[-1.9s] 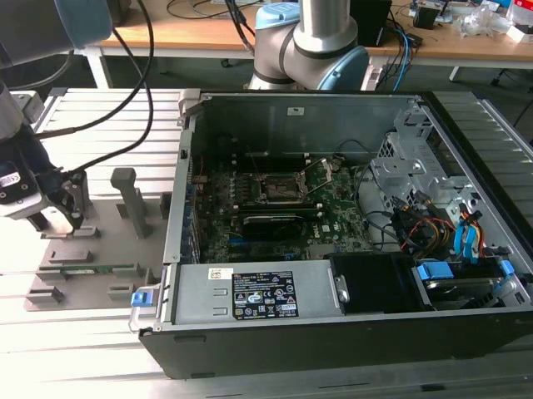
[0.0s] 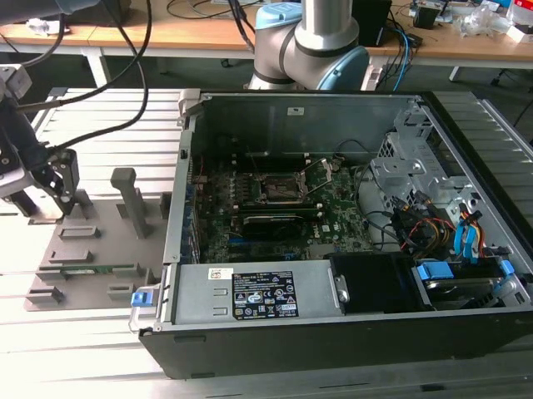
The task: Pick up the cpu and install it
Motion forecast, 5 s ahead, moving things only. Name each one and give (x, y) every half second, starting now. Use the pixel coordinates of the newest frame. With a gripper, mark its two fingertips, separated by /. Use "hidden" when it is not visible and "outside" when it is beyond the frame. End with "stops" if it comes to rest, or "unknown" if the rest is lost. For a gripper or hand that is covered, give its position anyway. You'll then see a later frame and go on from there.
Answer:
silver square CPU: (47, 211) (42, 205) (37, 198) (31, 191) (25, 182) (13, 165) (6, 154) (5, 152) (22, 151) (43, 151) (64, 151)
gripper: (70, 215)/(37, 217) (67, 211)/(33, 213) (59, 201)/(24, 203) (55, 195)/(19, 197) (52, 189)/(15, 191) (42, 174)/(3, 176) (32, 158)/outside (35, 158)/outside (57, 157)/(16, 159) (74, 157)/(34, 159) (88, 157)/(48, 158)

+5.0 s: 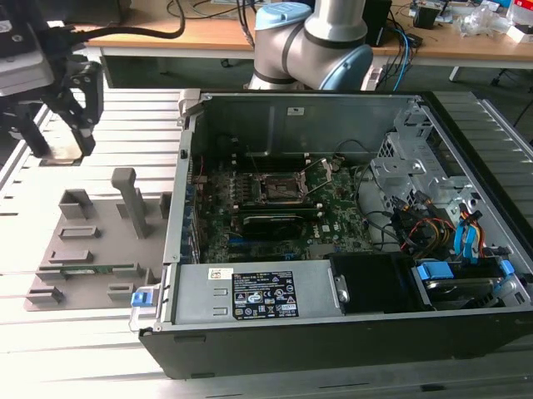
silver square CPU: (64, 151) (77, 151) (96, 151) (112, 151) (135, 151) (160, 150) (186, 150) (207, 151) (224, 151) (240, 155) (254, 160)
gripper: (88, 157)/(48, 158) (105, 156)/(65, 158) (123, 156)/(85, 158) (142, 155)/(103, 157) (163, 155)/(125, 157) (185, 154)/(148, 156) (207, 154)/(170, 156) (230, 154)/(194, 155) (244, 155)/(210, 155) (257, 158)/(223, 159) (269, 164)/(237, 164)

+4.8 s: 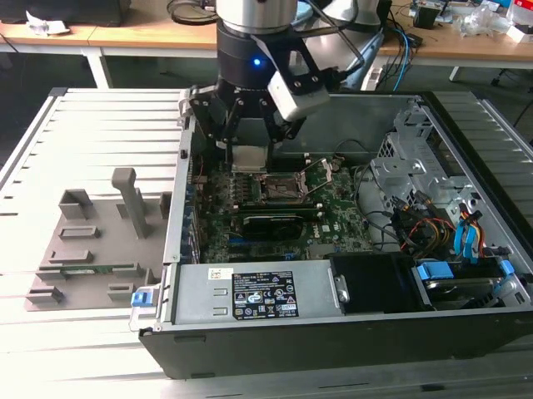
silver square CPU: (249, 159) (260, 162) (272, 163) (283, 162) (295, 160) (300, 161) (305, 160) (303, 156) stops
gripper: (265, 162)/(233, 162) (277, 168)/(246, 168) (289, 167)/(258, 167) (301, 165)/(271, 165) (312, 163)/(283, 163) (317, 163)/(289, 163) (318, 164)/(290, 164) (316, 157)/(289, 157) stops

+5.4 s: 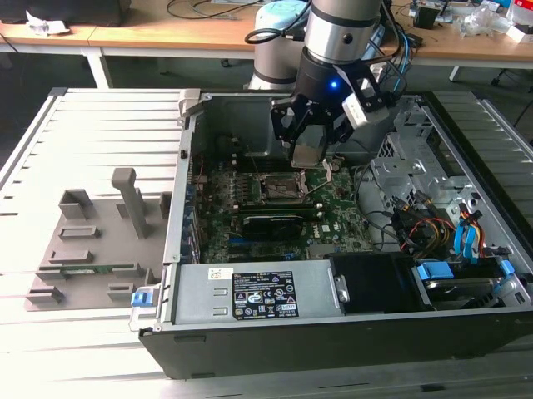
gripper: (318, 159)/(292, 159) (318, 159)/(292, 159) (318, 160)/(291, 158) (318, 162)/(292, 158) (319, 163)/(292, 158) (318, 164)/(292, 158) (319, 164)/(292, 158) (325, 165)/(298, 160) stops

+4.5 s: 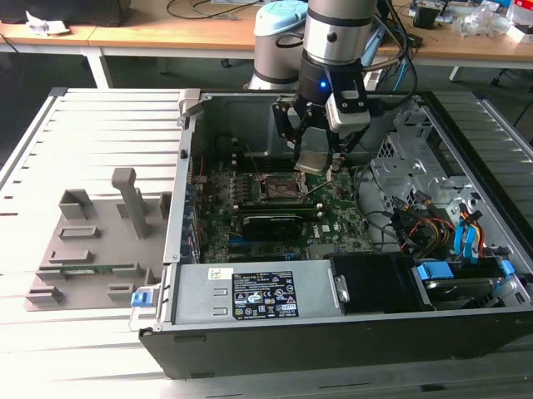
gripper: (325, 168)/(298, 161) (325, 168)/(298, 161) (324, 169)/(298, 161) (324, 169)/(298, 161) (323, 171)/(298, 161) (321, 172)/(298, 160) (320, 173)/(298, 160) (319, 174)/(298, 160) stops

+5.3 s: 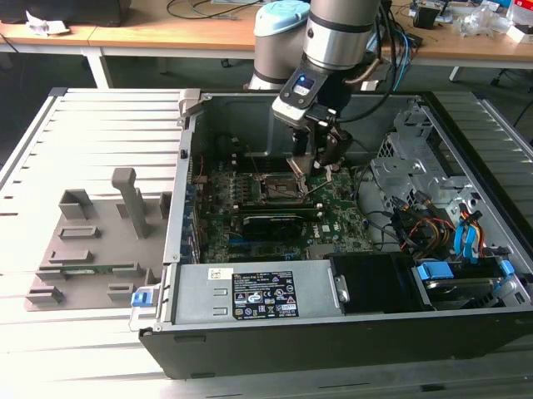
silver square CPU: (303, 165) (303, 165) (302, 165) (299, 165) (292, 169) (288, 173) (285, 177) (284, 179) (283, 181) stops
gripper: (313, 175)/(300, 159) (311, 176)/(300, 158) (308, 176)/(301, 158) (306, 176)/(301, 158) (298, 180)/(293, 162) (292, 183)/(288, 166) (289, 188)/(285, 171) (286, 192)/(282, 175) (284, 194)/(281, 177) stops

